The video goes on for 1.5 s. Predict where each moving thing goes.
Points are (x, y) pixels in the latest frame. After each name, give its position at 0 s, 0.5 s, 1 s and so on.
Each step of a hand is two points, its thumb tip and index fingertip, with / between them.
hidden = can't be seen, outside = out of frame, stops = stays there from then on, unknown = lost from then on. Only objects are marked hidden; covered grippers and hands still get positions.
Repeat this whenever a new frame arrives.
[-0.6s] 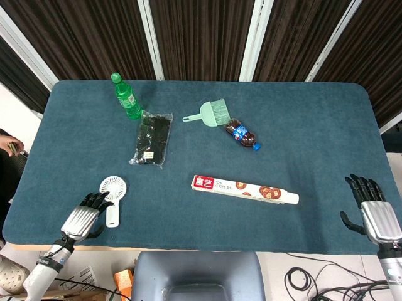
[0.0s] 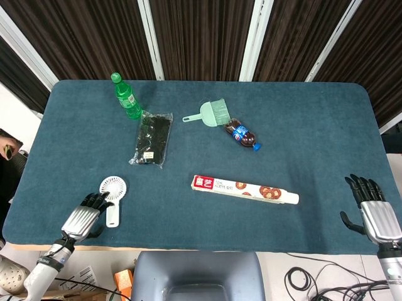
left robot hand: (103, 226)/(113, 204) (104, 226)/(115, 204) (102, 223)/(112, 199) (92, 209)/(95, 177)

